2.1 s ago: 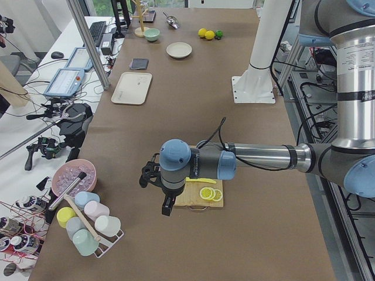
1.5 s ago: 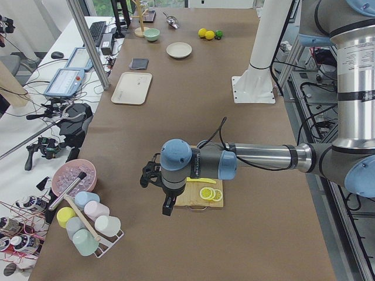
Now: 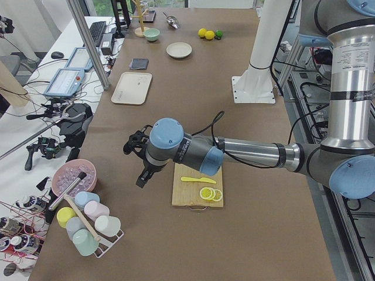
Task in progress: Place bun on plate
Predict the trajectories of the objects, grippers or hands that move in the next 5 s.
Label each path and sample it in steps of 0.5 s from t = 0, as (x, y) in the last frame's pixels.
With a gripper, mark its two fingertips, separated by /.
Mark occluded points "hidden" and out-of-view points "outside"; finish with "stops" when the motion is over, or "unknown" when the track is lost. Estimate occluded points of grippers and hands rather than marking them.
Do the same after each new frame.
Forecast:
round cream plate: (179, 50) (179, 50) (179, 50) (179, 50) (179, 50) (181, 51) (183, 51) (179, 54) (177, 61) (181, 76) (186, 91)
robot's left gripper: (143, 181)/(157, 163) (146, 175)/(159, 157) (147, 175)/(160, 157) (147, 175)/(160, 157) (147, 175)/(160, 158) (147, 175)/(160, 158) (149, 177)/(162, 159) (150, 178)/(163, 160) (151, 179)/(164, 161) (153, 181)/(165, 163) (153, 181)/(165, 163)
robot's right gripper: outside (193, 14)/(193, 11) (186, 33)/(188, 29) (184, 41)/(186, 37) (185, 44)/(187, 41) (186, 45)/(187, 43) (186, 45)/(187, 44) (185, 44)/(185, 43) (183, 55)/(183, 55) (191, 74)/(192, 74) (195, 84)/(195, 84)

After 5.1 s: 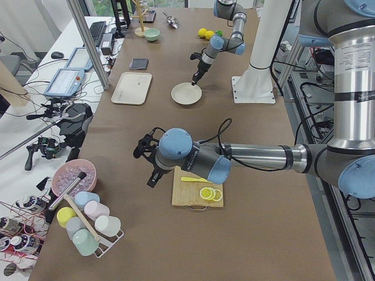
small pale bun: hidden hidden (199, 155) (199, 155) (199, 155) (199, 155) (198, 152) (194, 139) (190, 127) (186, 115) (187, 107)
robot's left gripper: (153, 181)/(165, 163) (156, 173)/(166, 154) (170, 151)/(175, 134) (180, 149)/(183, 134) (189, 157)/(191, 143) (192, 163)/(194, 149) (197, 162)/(198, 150) (198, 159)/(199, 153) (196, 146)/(197, 143) (186, 119)/(186, 115) (186, 94)/(186, 91)
robot's right gripper: (194, 84)/(195, 84) (188, 74)/(192, 71) (180, 44)/(184, 39) (184, 15)/(184, 10) (192, 3)/outside stops

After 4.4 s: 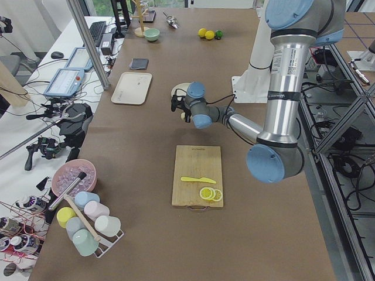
small pale bun: (186, 117) (187, 108) (188, 100) (189, 92) (189, 92) (189, 92) hidden hidden hidden (189, 92) (189, 92)
robot's left gripper: (188, 125)/(188, 121) (185, 97)/(186, 94) (188, 93)/(188, 89) (188, 96)/(188, 85) (183, 91)/(183, 78) (166, 96)/(169, 84) (141, 134)/(150, 120) (151, 193)/(161, 173) (171, 212)/(177, 190) stops
robot's right gripper: (194, 3)/outside (194, 3)/outside (195, 2)/outside (195, 2)/outside (197, 3)/outside (201, 3)/outside stops

